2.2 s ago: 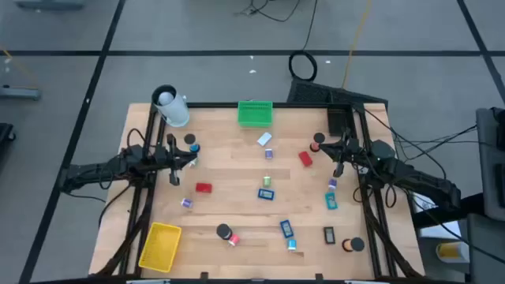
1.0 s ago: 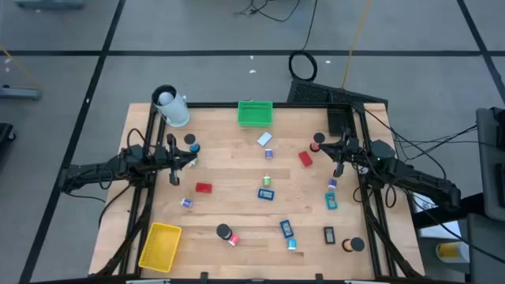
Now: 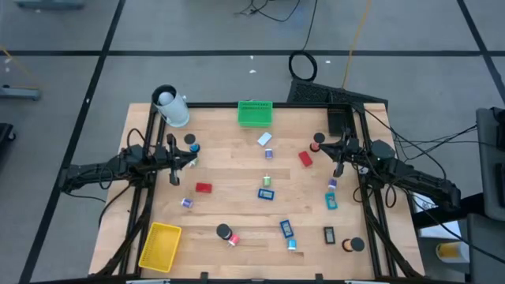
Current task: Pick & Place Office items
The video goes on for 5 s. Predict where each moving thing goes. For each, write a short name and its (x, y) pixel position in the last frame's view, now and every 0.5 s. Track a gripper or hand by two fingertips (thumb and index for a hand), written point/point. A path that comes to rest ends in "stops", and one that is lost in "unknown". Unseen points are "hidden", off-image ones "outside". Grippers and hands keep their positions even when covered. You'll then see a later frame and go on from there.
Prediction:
robot's right gripper: (317, 150)/(317, 149) (317, 150)/(317, 149) (318, 148)/(318, 148) (318, 149)/(318, 148) (319, 143)/(319, 143) (313, 141)/(313, 141) (307, 140)/(307, 140) (312, 150)/(312, 150) (312, 165)/(315, 163) (311, 168)/(318, 162) (308, 169)/(310, 167)

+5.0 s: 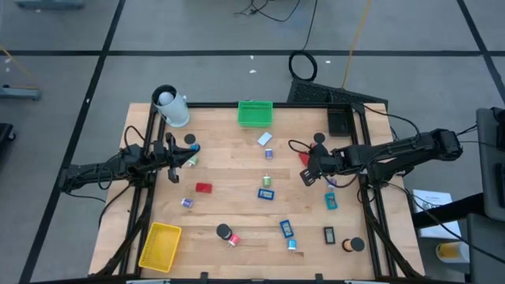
red rectangular eraser: (305, 159) (305, 159) (305, 159) (305, 159) (305, 159) (305, 159) (301, 162) (290, 168) (270, 167) (254, 165) (246, 162)
robot's left gripper: (196, 151)/(197, 153) (196, 151)/(197, 153) (196, 151)/(197, 153) (196, 151)/(197, 153) (197, 151)/(197, 153) (197, 151)/(197, 153) (197, 151)/(197, 153) (197, 151)/(197, 153) (202, 150)/(202, 151) (210, 149)/(210, 153) (224, 153)/(225, 159)
robot's right gripper: (307, 169)/(310, 167) (307, 172)/(312, 169) (305, 171)/(315, 165) (303, 164)/(316, 158) (301, 164)/(313, 159) (303, 164)/(311, 160) (302, 167)/(308, 163) (288, 173)/(293, 168) (269, 171)/(272, 163) (253, 171)/(255, 163) (248, 164)/(249, 156)

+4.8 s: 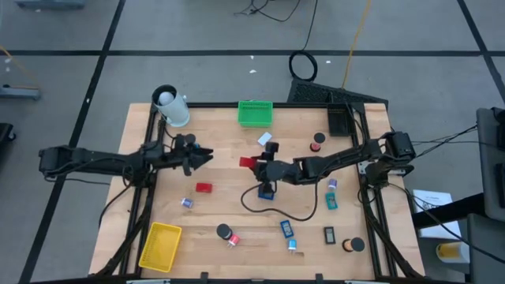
red rectangular eraser: (248, 163) (245, 161) (245, 159) (245, 158) (242, 157) (225, 172) (190, 206) (163, 234) (159, 245) (159, 247) (157, 250)
robot's left gripper: (214, 151)/(214, 157) (235, 155)/(236, 162) (245, 158)/(245, 165) (245, 160)/(245, 162) (245, 157)/(245, 158) (228, 166)/(229, 168) (187, 209)/(186, 211) (162, 235)/(161, 238) (156, 247)/(155, 250) (156, 247)/(155, 250) (152, 250)/(150, 253)
robot's right gripper: (249, 166)/(251, 157) (247, 164)/(248, 155) (248, 162)/(249, 153) (248, 162)/(249, 153) (258, 157)/(264, 143) (285, 155)/(288, 149) (290, 153)/(290, 152) stops

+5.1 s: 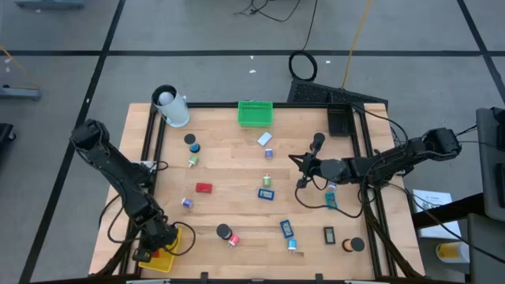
robot's left gripper: (153, 252)/(151, 255) (152, 253)/(151, 256) (152, 250)/(148, 259) (155, 250)/(152, 257) (166, 251)/(166, 252) (169, 247)/(169, 247) (202, 201)/(202, 201) (240, 180)/(240, 181) (243, 161)/(243, 161) stops
robot's right gripper: (289, 155)/(289, 155) (289, 155)/(289, 155) (289, 155)/(289, 155) (289, 155)/(289, 155) (289, 155)/(289, 155) (289, 156)/(289, 156) (289, 155)/(289, 155) (289, 155)/(289, 155) (289, 155)/(290, 154) (310, 170)/(311, 169) (333, 177)/(333, 177)

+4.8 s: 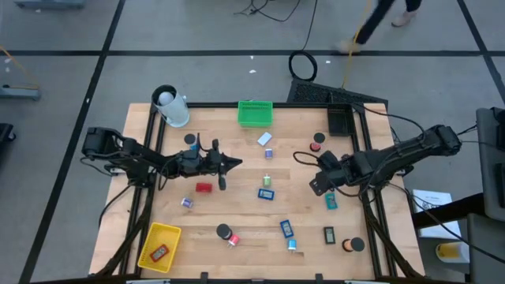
human hand on the left: outside outside outside (166, 43)/(176, 55) (110, 40)/(129, 37) outside outside outside outside outside outside
robot's right gripper: (323, 175)/(323, 174) (335, 179)/(336, 178) (341, 186)/(347, 184) (338, 185)/(349, 182) (339, 185)/(352, 182) (339, 186)/(352, 184) (333, 182)/(347, 181) (329, 181)/(341, 181) (330, 185)/(336, 185) (325, 187)/(330, 186) (318, 183)/(324, 181)

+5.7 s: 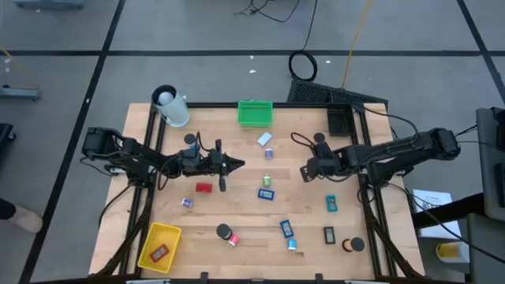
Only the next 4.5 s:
pink hourglass with black caps: (317, 142) hidden (314, 135) (309, 129) stops
robot's right gripper: (310, 166)/(315, 164) (310, 155)/(316, 152) (320, 136)/(325, 135) (319, 128)/(325, 127) (329, 114)/(335, 113) (332, 113)/(338, 112) (331, 112)/(337, 111) (330, 112)/(336, 112) (328, 114)/(336, 114) (330, 112)/(339, 111)

